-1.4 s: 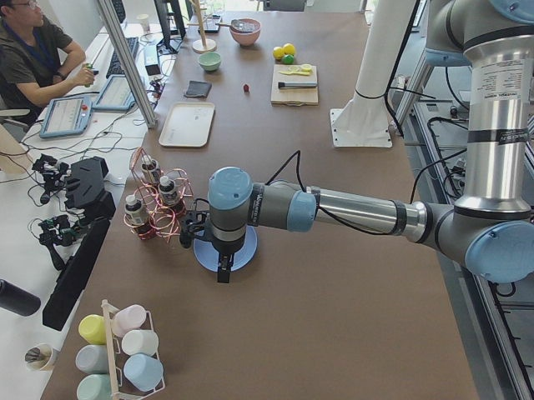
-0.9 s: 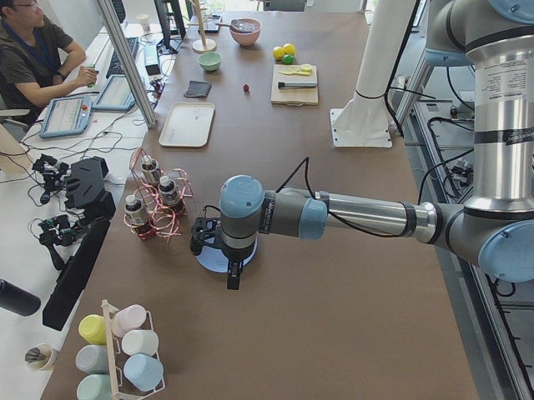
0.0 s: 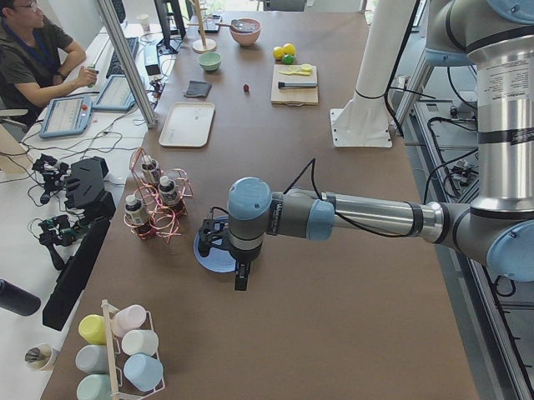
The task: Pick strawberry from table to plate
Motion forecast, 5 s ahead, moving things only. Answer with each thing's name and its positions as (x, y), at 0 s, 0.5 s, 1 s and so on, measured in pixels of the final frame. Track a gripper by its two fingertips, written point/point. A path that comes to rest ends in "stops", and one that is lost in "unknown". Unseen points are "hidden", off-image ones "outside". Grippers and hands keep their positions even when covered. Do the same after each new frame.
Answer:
robot's left gripper: (240, 285)/(244, 255) (240, 284)/(244, 254) (240, 284)/(244, 254) (240, 284)/(244, 254) (239, 283)/(244, 253) (240, 276)/(245, 246) (239, 272)/(244, 243) (217, 278)/(224, 252) (209, 277)/(216, 253) (213, 278)/(218, 257) (215, 279)/(220, 260)
robot's right gripper: (269, 8)/(268, 2) (269, 9)/(268, 3) (269, 9)/(268, 3) (269, 9)/(268, 3) (269, 9)/(268, 3) (269, 9)/(268, 3) (267, 9)/(266, 4) (265, 13)/(264, 8) (265, 16)/(264, 11) stops

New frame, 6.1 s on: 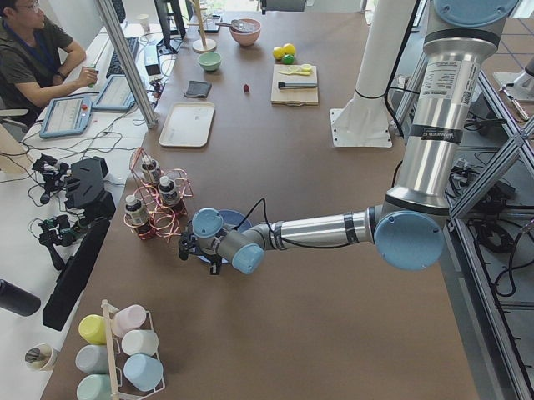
blue plate: (223, 237) (230, 199) (237, 162) (244, 129) (255, 126) (265, 122) (270, 121) stops
red strawberry: (246, 88) (246, 88) (246, 88) (246, 88) (246, 88) (246, 88) hidden hidden hidden hidden (267, 122)
robot's left gripper: (219, 264)/(219, 263) (222, 214)/(222, 213) (241, 171)/(241, 170) (253, 146)/(253, 145) (269, 140)/(269, 139) (273, 138)/(273, 138) (274, 139)/(274, 135) (265, 142)/(262, 129) (243, 160)/(242, 145) (231, 183)/(233, 168) (230, 186)/(232, 171)
robot's right gripper: (264, 16)/(263, 11) (257, 26)/(257, 21) (255, 49)/(256, 43) (249, 70)/(251, 62) (244, 83)/(245, 75) (245, 91)/(247, 83) (246, 91)/(246, 87) (241, 89)/(241, 86) (248, 100)/(249, 98) (261, 119)/(262, 116) (266, 124)/(266, 121)

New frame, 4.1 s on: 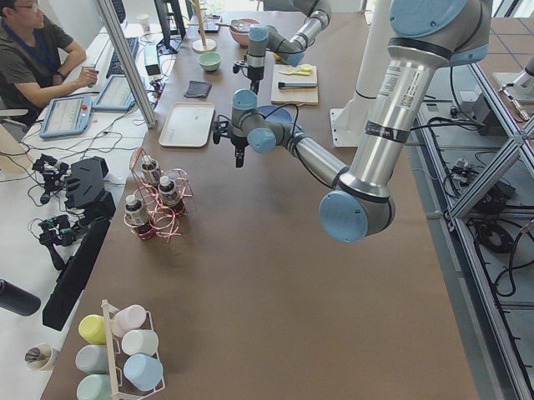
robot's left gripper: (238, 168)/(239, 154) (230, 185)/(232, 170) (230, 186)/(232, 171) (230, 185)/(232, 170) (227, 184)/(230, 167) (220, 212)/(226, 191) (220, 249)/(228, 224) (230, 263)/(236, 236) (235, 272)/(239, 245) (237, 277)/(240, 249) (236, 277)/(240, 249)
robot's right gripper: (252, 106)/(253, 103) (264, 122)/(264, 119) (266, 125)/(267, 121) (261, 119)/(263, 111) (251, 85)/(254, 77) (249, 46)/(249, 39) (254, 21)/(251, 15) (258, 12)/(256, 6) stops

